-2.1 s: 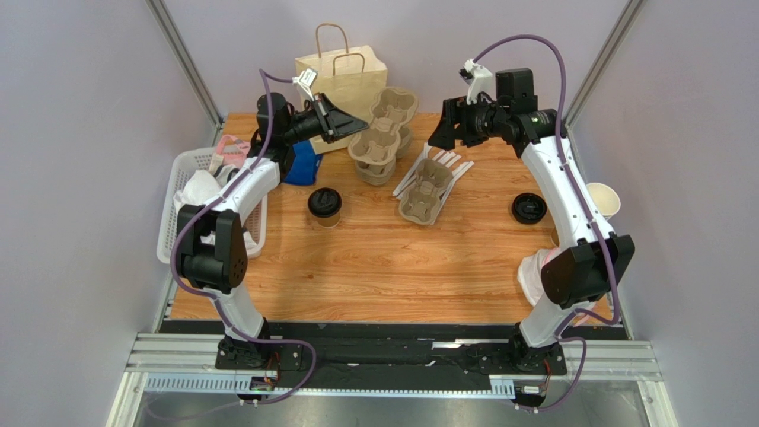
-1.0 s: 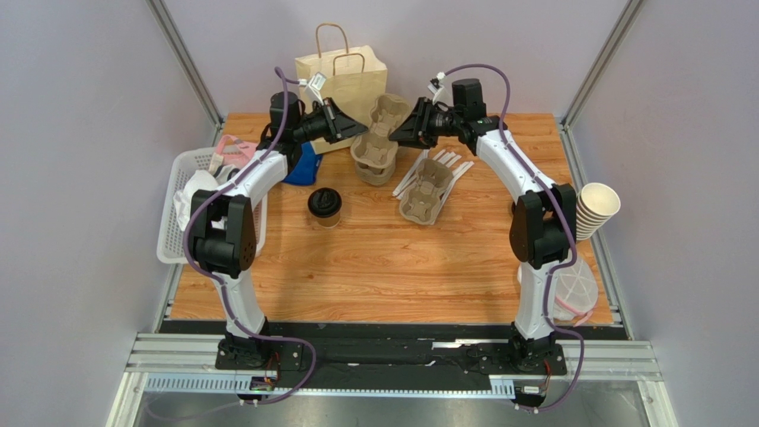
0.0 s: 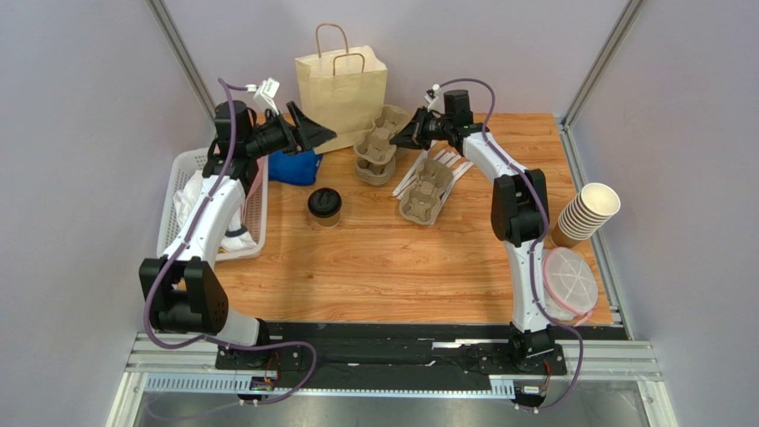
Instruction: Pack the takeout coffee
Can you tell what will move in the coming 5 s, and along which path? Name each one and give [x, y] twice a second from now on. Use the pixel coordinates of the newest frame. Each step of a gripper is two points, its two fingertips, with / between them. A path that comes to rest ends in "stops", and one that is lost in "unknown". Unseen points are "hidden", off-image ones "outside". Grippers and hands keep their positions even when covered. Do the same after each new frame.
pulp cup carrier: [426, 192] [426, 192] [426, 192] [425, 192] [424, 191] [415, 191] [377, 256] [364, 263] stops
robot's left gripper: [321, 138]/[335, 133] [320, 149]/[335, 145] [305, 148]/[322, 150] [300, 155]/[319, 157] [296, 157]/[314, 157] [290, 164]/[310, 165] [279, 174]/[301, 173] [280, 177]/[301, 173] [279, 161]/[301, 156] [300, 44]/[326, 65] [314, 61]/[331, 87]
robot's right gripper: [391, 142]/[391, 142] [391, 143]/[404, 154] [427, 146]/[443, 150] [430, 189]/[447, 194] [434, 202]/[439, 203] [428, 201]/[428, 201] [391, 264]/[391, 264] [370, 270]/[385, 268] [390, 148]/[405, 151] [379, 59]/[383, 88] [391, 38]/[389, 68]

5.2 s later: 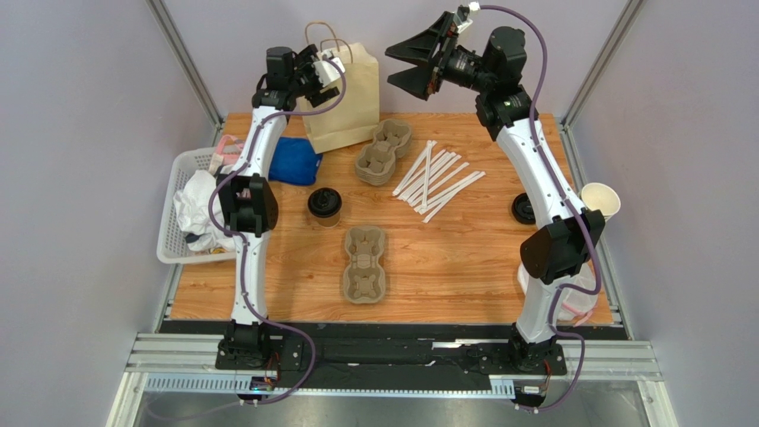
brown paper bag: [339, 97] [342, 91] [377, 75] [423, 131] [426, 146] [434, 153] [438, 159] [456, 171] [442, 208] [437, 229] [438, 241]
robot's left gripper: [317, 62]/[331, 88] [326, 84]/[326, 84] [349, 74]/[349, 74] [410, 165]/[410, 165] [422, 175]/[422, 175] [426, 176]/[426, 176] [431, 179]/[431, 179] [357, 173]/[373, 202] [347, 212]/[359, 233] [363, 222]/[369, 236] [365, 221]/[368, 233]
robot's right gripper: [388, 50]/[389, 76] [392, 72]/[398, 89] [472, 66]/[496, 68] [499, 140]/[538, 124] [495, 144]/[528, 136] [480, 134]/[506, 128] [489, 127]/[489, 127] [488, 133]/[488, 133] [473, 161]/[473, 161] [463, 192]/[463, 192] [462, 194]/[462, 194]

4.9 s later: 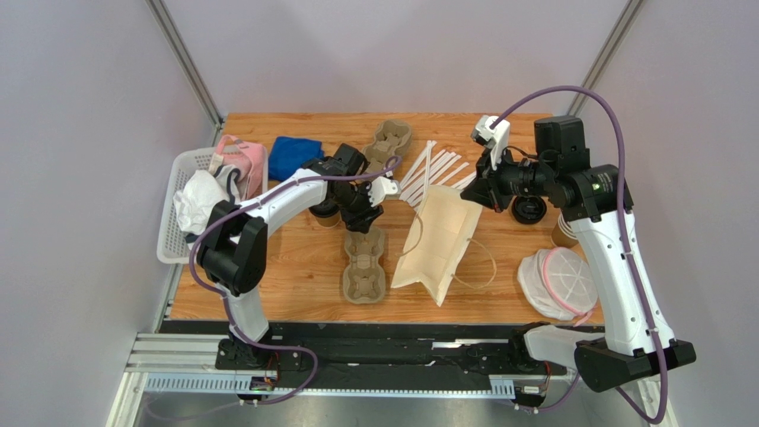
brown paper bag: [438, 242] [438, 240] [440, 240] [441, 242] [439, 238] [434, 236] [433, 236] [433, 241] [430, 245] [414, 257] [413, 265]
pulp cup carrier: [364, 263] [366, 263] [367, 239] [361, 167] [391, 156] [424, 171] [440, 196] [438, 223] [434, 229] [425, 239] [417, 256]
robot's left gripper: [365, 220]/[368, 233] [365, 225]/[366, 232] [359, 219]/[359, 219] [318, 108]/[318, 108] [367, 124]/[367, 124] [407, 140]/[407, 140] [420, 165]/[420, 165] [433, 201]/[433, 201] [432, 195]/[432, 195] [432, 208]/[432, 208] [426, 236]/[426, 236]
robot's right gripper: [462, 195]/[462, 195] [461, 191]/[461, 191] [461, 192]/[461, 192] [461, 195]/[461, 195] [455, 187]/[455, 187] [451, 188]/[451, 188] [451, 186]/[451, 186] [446, 190]/[446, 190] [443, 199]/[443, 199] [438, 212]/[438, 212] [433, 216]/[433, 216]

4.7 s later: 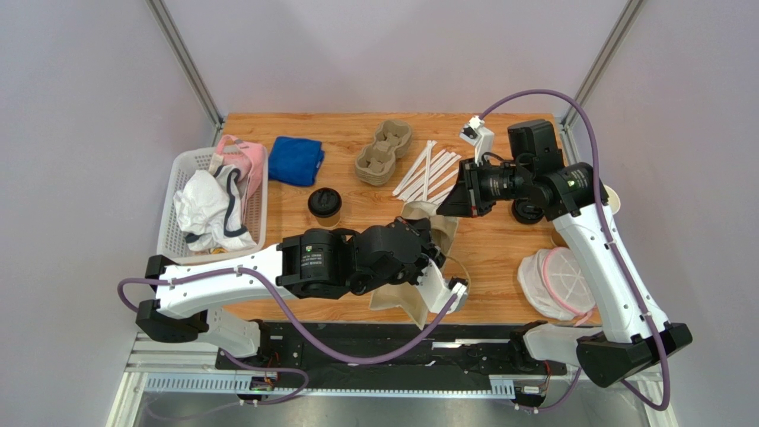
brown paper bag: [414, 262] [412, 267] [407, 279] [406, 284] [405, 287] [399, 290] [397, 288] [400, 287] [402, 285] [407, 276] [413, 269]
pulp cup carrier: [420, 248] [414, 263] [406, 279] [402, 282] [401, 282] [399, 285] [398, 288] [399, 294] [400, 297] [403, 286] [413, 276]
robot's left gripper: [429, 225]/[429, 225] [421, 244]/[421, 244] [419, 258]/[419, 258] [415, 250]/[415, 250] [413, 243]/[413, 243] [413, 256]/[413, 256] [413, 257]/[413, 257] [415, 252]/[413, 261] [415, 241]/[411, 259] [403, 178]/[407, 222] [326, 167]/[352, 185]
robot's right gripper: [437, 212]/[437, 212] [430, 219]/[430, 219] [427, 231]/[427, 231] [425, 232]/[425, 232] [420, 232]/[420, 232] [419, 233]/[419, 233] [416, 233]/[416, 233] [415, 233]/[415, 233] [414, 233]/[414, 233] [421, 225]/[421, 225] [436, 218]/[436, 218]

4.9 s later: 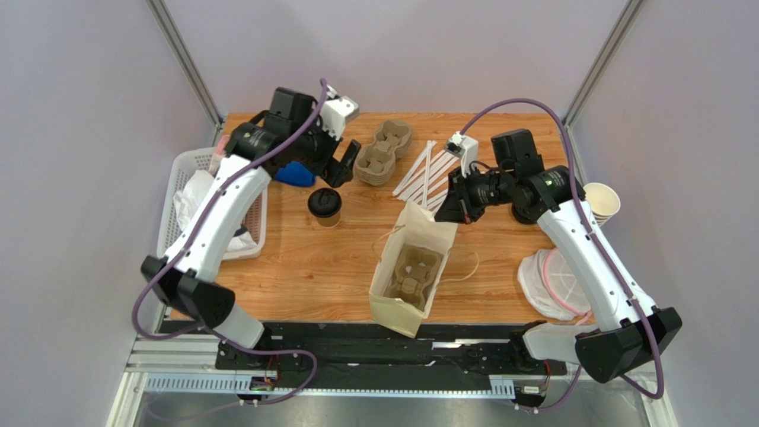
coffee cup with black lid: [325, 206] [325, 206] [325, 207] [324, 209] [324, 210] [325, 209] [326, 206] [326, 205] [323, 210] [322, 199] [349, 158]
robot's left gripper: [328, 156]/[353, 177] [312, 188]/[339, 199] [314, 192]/[339, 203] [313, 197]/[336, 207] [315, 196]/[336, 206] [315, 197]/[336, 208] [316, 194]/[337, 205] [316, 194]/[337, 204] [314, 195]/[334, 206] [308, 204]/[329, 216] [325, 120]/[347, 146]
robot's right gripper: [435, 218]/[435, 218] [440, 215]/[440, 215] [440, 215]/[440, 215] [439, 214]/[439, 214] [439, 214]/[439, 214] [438, 214]/[438, 214] [438, 212]/[438, 212] [438, 212]/[438, 212] [436, 214]/[440, 212] [428, 215]/[446, 204] [431, 213]/[451, 199]

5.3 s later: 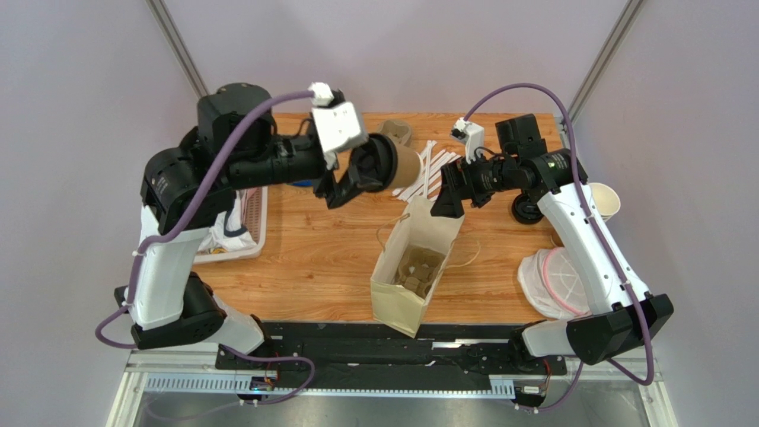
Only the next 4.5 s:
brown paper bag: [414, 266] [414, 266] [414, 267] [413, 270] [410, 269] [410, 268] [394, 240] [386, 237] [386, 235] [375, 238]
pulp cup carrier: [416, 276] [416, 276] [416, 276] [416, 276] hidden hidden [394, 243] [388, 242] [388, 241] [380, 244]
coffee cup with black lid: [387, 164] [428, 223] hidden hidden hidden hidden hidden hidden hidden [395, 246]
robot's left gripper: [371, 140]/[383, 181] [426, 211]/[426, 248] [412, 235]/[410, 268] [411, 253]/[404, 284] [415, 257]/[404, 288] [414, 258]/[403, 289] [391, 230]/[385, 261] [381, 232]/[376, 262] [382, 230]/[377, 260] [368, 231]/[367, 262]
robot's right gripper: [432, 212]/[454, 198] [435, 210]/[451, 198] [441, 218]/[441, 218] [438, 231]/[453, 217] [421, 214]/[427, 181] [400, 213]/[400, 192] [412, 192]/[412, 192] [420, 215]/[423, 210] [406, 215]/[415, 194] [403, 213]/[403, 213]

